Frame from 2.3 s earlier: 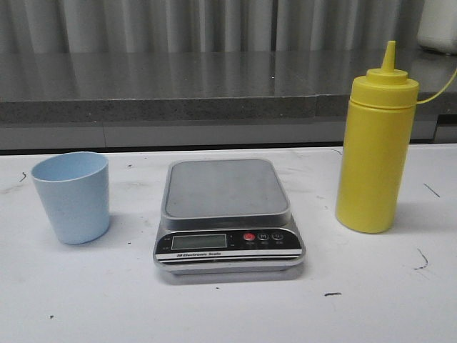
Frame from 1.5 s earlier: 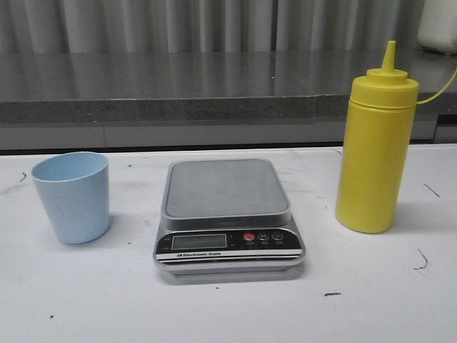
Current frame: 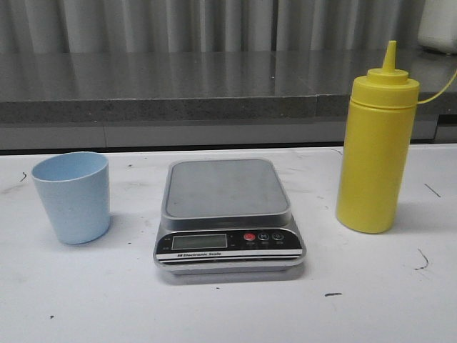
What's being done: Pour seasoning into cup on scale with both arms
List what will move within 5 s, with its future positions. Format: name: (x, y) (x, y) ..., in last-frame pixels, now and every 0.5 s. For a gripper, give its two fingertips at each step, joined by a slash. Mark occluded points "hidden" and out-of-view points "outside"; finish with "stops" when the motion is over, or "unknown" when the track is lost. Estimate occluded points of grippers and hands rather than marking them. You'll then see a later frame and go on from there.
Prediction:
light blue cup: (73, 197) (73, 197) (73, 197) (73, 197) (73, 196) (80, 179) (155, 134) (213, 143) (217, 152) stops
robot's left gripper: outside outside outside (64, 102)/(108, 110) (97, 196)/(128, 206) (106, 190)/(108, 190) (188, 113)/(190, 113) (242, 151)/(244, 152) (231, 126)/(259, 135) (160, 43)/(185, 46) outside

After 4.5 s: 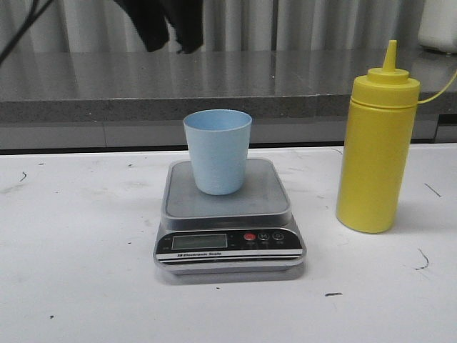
robot's left gripper: (157, 42)/(181, 45) outside outside outside stops
robot's right gripper: outside outside outside outside outside (431, 160)/outside (378, 175)/(431, 170) (358, 192)/(407, 191) (347, 180)/(395, 179) (330, 179)/(375, 179) (331, 180)/(371, 181)

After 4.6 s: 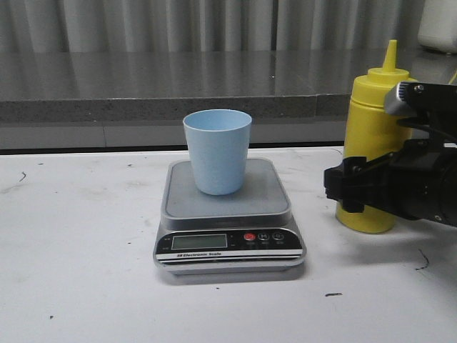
yellow squeeze bottle: (376, 148) (376, 148) (365, 82) (309, 36) (292, 48) (289, 30) (299, 27) (320, 41) (340, 41) (379, 56) (376, 130)
robot's right gripper: (328, 179)/(373, 180) (331, 180)/(371, 181) (324, 125)/(364, 113) (302, 77)/(324, 40) (304, 59)/(296, 18) (304, 31)/outside (300, 34)/outside (288, 74)/(325, 73) (292, 55)/(330, 56) (351, 109)/(397, 108) (338, 162)/(381, 158)

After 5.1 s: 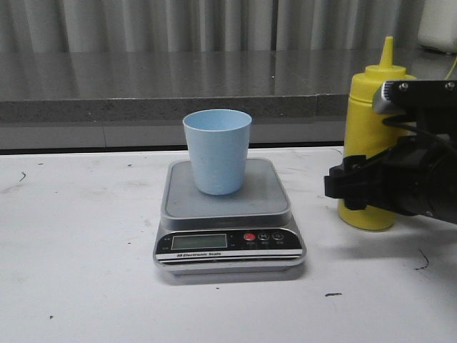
robot's right gripper: (334, 172)/(376, 170) (332, 175)/(373, 174) (327, 176)/(373, 174) (356, 208)/(406, 203) (407, 227)/(411, 227) (441, 114)/(441, 114) outside outside stops

